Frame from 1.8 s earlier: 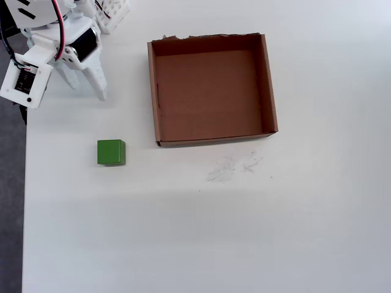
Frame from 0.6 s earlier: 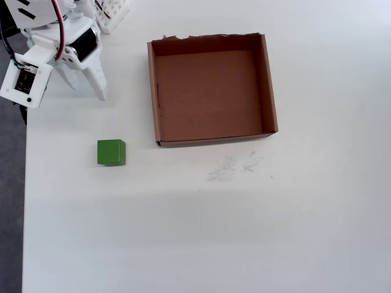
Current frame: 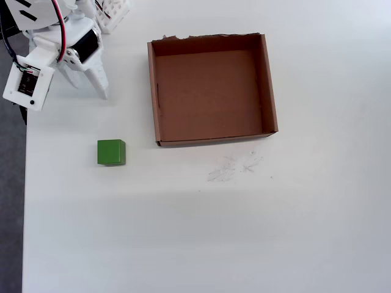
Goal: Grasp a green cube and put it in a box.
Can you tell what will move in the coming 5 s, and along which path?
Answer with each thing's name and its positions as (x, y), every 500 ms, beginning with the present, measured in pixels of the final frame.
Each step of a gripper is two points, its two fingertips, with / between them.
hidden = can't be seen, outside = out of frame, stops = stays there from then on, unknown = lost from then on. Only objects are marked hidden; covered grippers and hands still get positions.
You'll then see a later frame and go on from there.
green cube: (111, 152) (111, 152) (111, 152) (111, 152) (111, 152) (112, 153) (114, 153) (122, 149) (152, 127) (169, 114) (191, 89)
gripper: (85, 84)/(89, 87) (79, 109)/(87, 113) (84, 153)/(99, 159) (94, 159)/(109, 165) (99, 162)/(109, 166) (100, 161)/(104, 163) (100, 163)/(101, 164) (103, 163)/(104, 163) (128, 151)/(129, 151) (166, 110)/(168, 109) (178, 101)/(179, 101)

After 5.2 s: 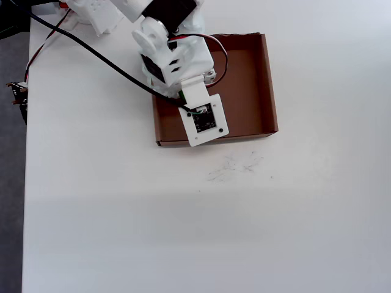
gripper: (179, 101)/(180, 101) (180, 102)/(188, 100) (164, 136)/(172, 136) (95, 120)/(97, 120) (91, 105)/(92, 105) (90, 92)/(90, 92) (90, 84)/(90, 84) (95, 82)/(95, 82) (95, 83)/(102, 83) stops

